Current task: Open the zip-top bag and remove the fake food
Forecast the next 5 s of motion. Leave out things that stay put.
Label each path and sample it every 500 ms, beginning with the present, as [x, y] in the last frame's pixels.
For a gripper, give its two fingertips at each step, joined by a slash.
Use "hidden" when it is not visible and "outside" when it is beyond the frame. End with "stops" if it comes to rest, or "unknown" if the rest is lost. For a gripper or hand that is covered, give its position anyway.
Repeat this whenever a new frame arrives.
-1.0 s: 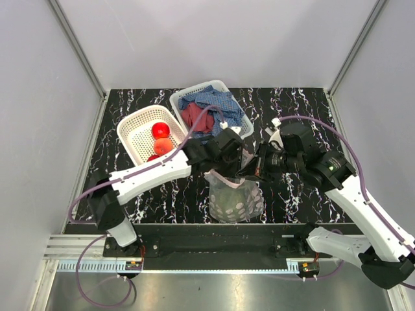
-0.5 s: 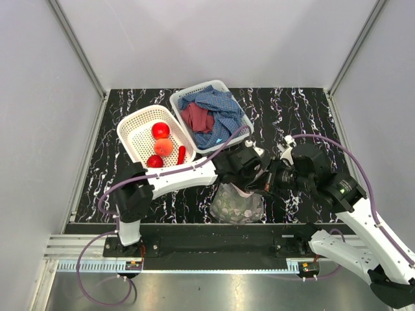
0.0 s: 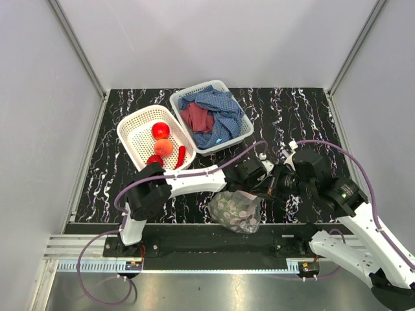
clear polka-dot zip-top bag: [236, 209] [234, 204] [233, 202] [235, 203] [236, 203] [230, 182] [223, 166] [219, 162] [219, 159] [211, 164] [215, 165]
green fake melon with stem: [232, 208] [231, 207] [230, 206] [232, 205] [233, 205] [226, 190] [220, 177] [216, 172] [218, 169] [214, 174] [211, 169]
robot's left gripper: [247, 195]/[252, 199] [244, 199]/[250, 205] [246, 190]/[253, 194] [255, 191]/[260, 192] [259, 191]/[259, 191] [242, 171]/[242, 171] [224, 171]/[224, 171] [223, 153]/[223, 153] [220, 152]/[220, 152] [216, 147]/[216, 147] [207, 142]/[207, 142]
robot's right gripper: [251, 192]/[251, 192] [255, 195]/[255, 195] [243, 175]/[243, 175] [245, 179]/[245, 179] [247, 181]/[247, 181] [247, 176]/[247, 176] [245, 169]/[245, 169] [240, 165]/[240, 165] [242, 162]/[243, 163] [249, 150]/[265, 161] [247, 168]/[264, 179]

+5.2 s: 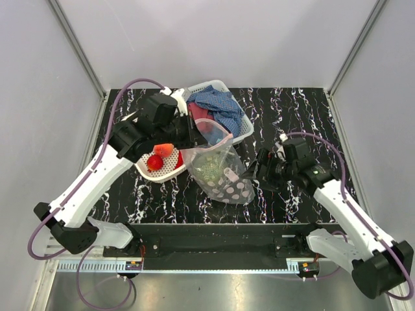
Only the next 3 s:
clear polka-dot zip-top bag: [217, 165] [220, 169] [221, 174] [225, 173] [225, 166] [231, 164] [240, 167]
green fake melon with stem: [210, 167] [214, 163] [221, 150] [169, 122] [149, 126] [142, 127] [140, 130]
robot's left gripper: [207, 142]/[207, 142] [207, 140]/[207, 140] [203, 118]/[203, 118] [165, 77]/[165, 77] [146, 99]/[146, 99] [129, 99]/[129, 99] [135, 115]/[156, 104]
robot's right gripper: [243, 175]/[259, 185] [234, 182]/[246, 187] [238, 185]/[241, 187] [243, 185]/[254, 191] [262, 176]/[285, 185] [270, 176]/[294, 185] [260, 171]/[284, 180]

